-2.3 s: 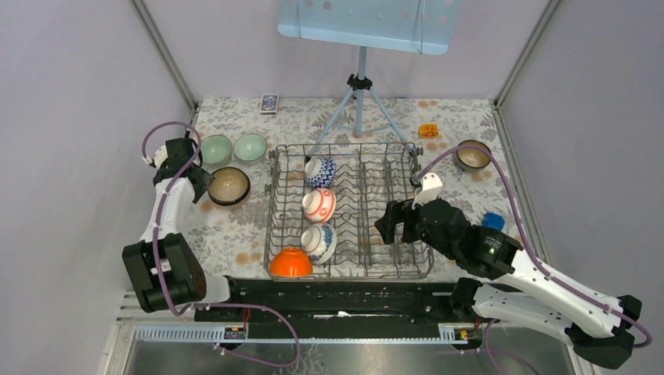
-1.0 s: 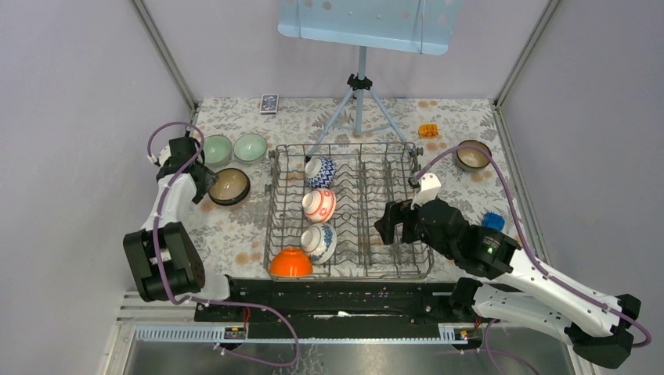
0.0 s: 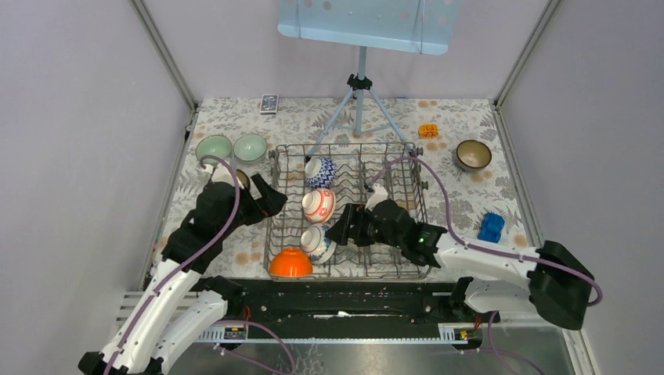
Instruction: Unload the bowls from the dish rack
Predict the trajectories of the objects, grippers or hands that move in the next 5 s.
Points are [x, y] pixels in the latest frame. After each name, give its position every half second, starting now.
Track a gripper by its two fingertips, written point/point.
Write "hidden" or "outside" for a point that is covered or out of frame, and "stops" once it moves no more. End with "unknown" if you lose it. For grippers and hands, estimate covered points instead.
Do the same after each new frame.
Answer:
blue floral bowl: [319, 242] [319, 242] [319, 242] [317, 241] [317, 241] [316, 240] [314, 239] [314, 236] [315, 233] [319, 224] [332, 208]
robot's left gripper: [261, 206]/[286, 196] [273, 216]/[295, 208] [286, 227]/[308, 221] [288, 232]/[309, 226] [290, 230]/[311, 225] [289, 230]/[310, 224] [286, 229]/[307, 224] [282, 230]/[303, 225] [282, 229]/[303, 223] [279, 230]/[300, 224] [273, 205]/[297, 198]
robot's right gripper: [326, 233]/[345, 232] [324, 235]/[338, 238] [327, 238]/[334, 241] [325, 238]/[329, 240] [320, 241]/[322, 242] [317, 240]/[318, 240] [314, 236]/[314, 237] [313, 235]/[314, 236] [314, 233]/[315, 233] [317, 226]/[317, 226] [329, 220]/[329, 220]

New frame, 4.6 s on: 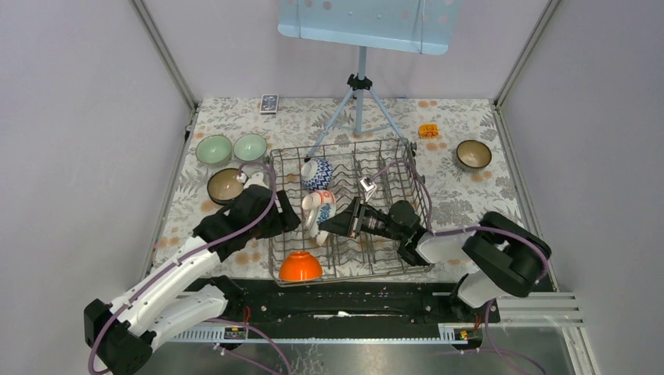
blue floral bowl: [321, 221] [336, 203] [361, 169] [351, 205] [339, 247] [335, 263] stops
robot's left gripper: [277, 226]/[299, 220] [269, 197]/[295, 190] [268, 165]/[298, 159] [268, 146]/[301, 150] [286, 168]/[315, 184] [319, 213]/[338, 235] [314, 222]/[331, 244] [315, 234]/[329, 252] [320, 240]/[328, 250] [321, 242]/[326, 249] [324, 244]/[324, 245]
robot's right gripper: [319, 224]/[320, 224] [332, 212]/[333, 211] [355, 189]/[356, 187] [357, 220]/[358, 218] [350, 266]/[349, 264] [348, 277]/[347, 276] stops

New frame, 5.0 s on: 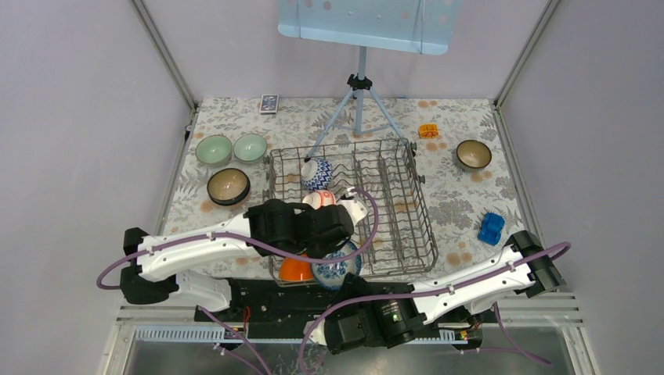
blue floral bowl: [336, 264] [342, 258] [343, 231] [331, 208] [318, 195] [317, 195] [317, 195] [334, 193] [391, 186] [464, 175] [462, 183]
robot's left gripper: [324, 244]/[324, 245] [326, 243]/[327, 243] [327, 220]/[328, 220] [309, 198]/[310, 198] [299, 195]/[300, 195] [299, 195]/[300, 195] [298, 196]/[299, 195] [288, 197]/[316, 191] [272, 195]/[302, 187] [272, 206]/[301, 198] [273, 215]/[301, 207]
robot's right gripper: [349, 275]/[348, 274] [343, 289]/[331, 265] [330, 299]/[324, 265] [317, 255]/[337, 220] [342, 173]/[365, 170] [333, 188]/[347, 187] [335, 192]/[339, 191] [346, 195]/[346, 195] [432, 168]/[432, 168] [483, 188]/[483, 188] [477, 198]/[477, 198]

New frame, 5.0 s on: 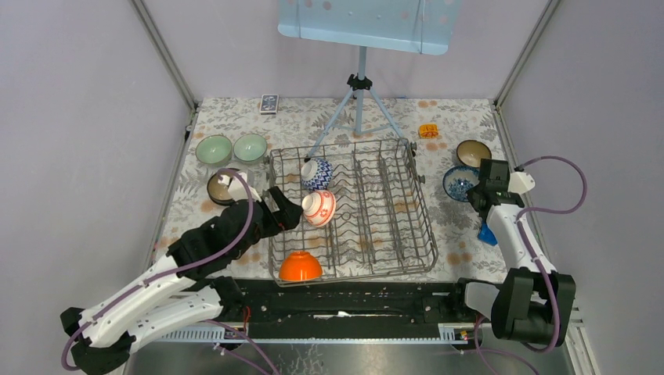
robot's left gripper: [274, 215]/[301, 208] [276, 220]/[304, 212] [279, 221]/[307, 213] [279, 221]/[307, 213] [272, 215]/[302, 211] [270, 208]/[301, 207] [283, 207]/[314, 206] [284, 205]/[313, 201] [284, 212]/[312, 207] [283, 213]/[312, 208] [280, 208]/[309, 203]
robot's right gripper: [477, 199]/[477, 199] [472, 206]/[472, 206] [470, 208]/[470, 208] [466, 199]/[475, 212] [470, 156]/[486, 176] [383, 179]/[403, 177] [337, 188]/[358, 188] [337, 162]/[348, 169] [328, 151]/[339, 158] [321, 161]/[334, 169] [319, 161]/[329, 169]

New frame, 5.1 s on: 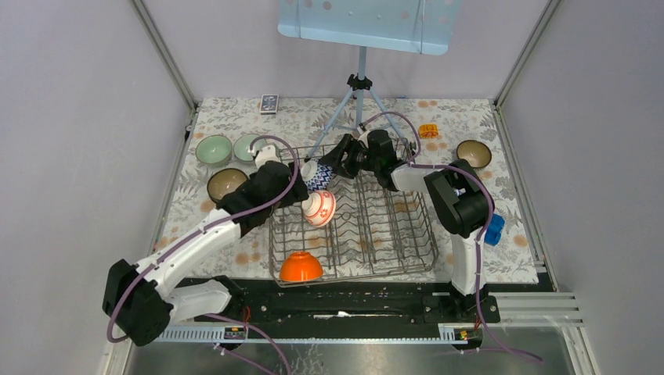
blue zigzag bowl with red interior: [316, 174] [316, 174] [314, 174] [313, 174] [313, 174] [313, 175] [310, 171] [309, 161] [316, 158] [337, 169] [349, 189]
robot's left gripper: [281, 194]/[305, 187] [288, 177]/[300, 172] [293, 174]/[301, 171] [293, 173]/[300, 170] [292, 173]/[299, 171] [292, 175]/[299, 172] [284, 169]/[293, 165] [268, 165]/[285, 157] [254, 164]/[280, 150] [261, 160]/[288, 148] [283, 158]/[307, 154]
robot's right gripper: [319, 161]/[328, 169] [320, 165]/[327, 171] [319, 167]/[323, 171] [317, 169]/[319, 171] [312, 166]/[313, 168] [308, 169]/[308, 170] [306, 164]/[306, 165] [304, 157]/[304, 158] [307, 150]/[308, 151] [329, 177]/[330, 176] [343, 207]/[345, 205]

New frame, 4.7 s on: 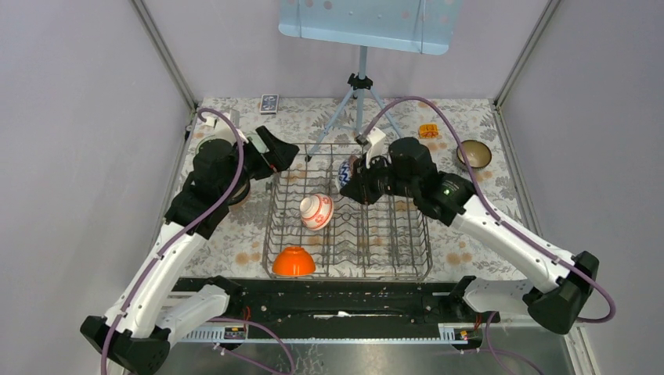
blue zigzag bowl with red interior: [348, 174] [351, 202] [355, 229] [358, 256] [359, 259] [359, 260] [358, 260] [357, 260] [356, 258] [347, 243] [317, 200]
robot's left gripper: [272, 155]/[297, 147] [285, 161]/[309, 159] [299, 183]/[325, 191] [308, 203]/[335, 218] [321, 214]/[347, 234] [331, 229]/[350, 247] [335, 235]/[347, 247] [341, 242]/[345, 246] [343, 244]/[343, 245] [331, 229]/[331, 229] [282, 176]/[282, 176]
robot's right gripper: [341, 191]/[342, 189] [343, 226]/[344, 223] [359, 260]/[359, 257] [363, 273]/[363, 270] [365, 275]/[364, 273] [365, 275]/[364, 272] [364, 275]/[363, 273] [363, 275]/[362, 273] [363, 277]/[360, 270] [342, 288]/[339, 257] [303, 261]/[317, 226]

